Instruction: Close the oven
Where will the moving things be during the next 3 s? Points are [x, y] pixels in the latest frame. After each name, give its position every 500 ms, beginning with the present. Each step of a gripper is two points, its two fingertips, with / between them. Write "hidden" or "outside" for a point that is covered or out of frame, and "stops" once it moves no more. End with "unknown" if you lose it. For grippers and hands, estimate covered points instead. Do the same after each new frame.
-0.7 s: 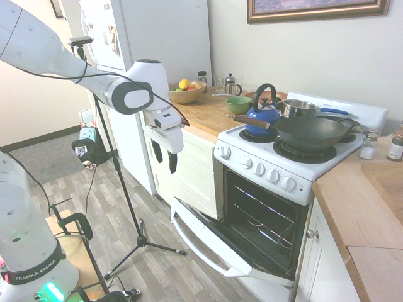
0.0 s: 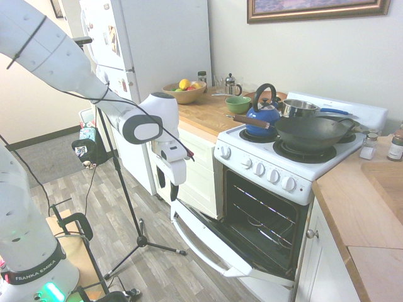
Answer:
white oven door: [229, 247] [229, 247] [229, 247] [229, 247] [232, 243] [242, 235] [254, 225]
gripper: [174, 200]/[164, 188] [174, 225]/[164, 212] [173, 235]/[163, 222] [183, 237]/[173, 225] [195, 235]/[184, 223] [205, 214]/[194, 204] [226, 191]/[214, 183]

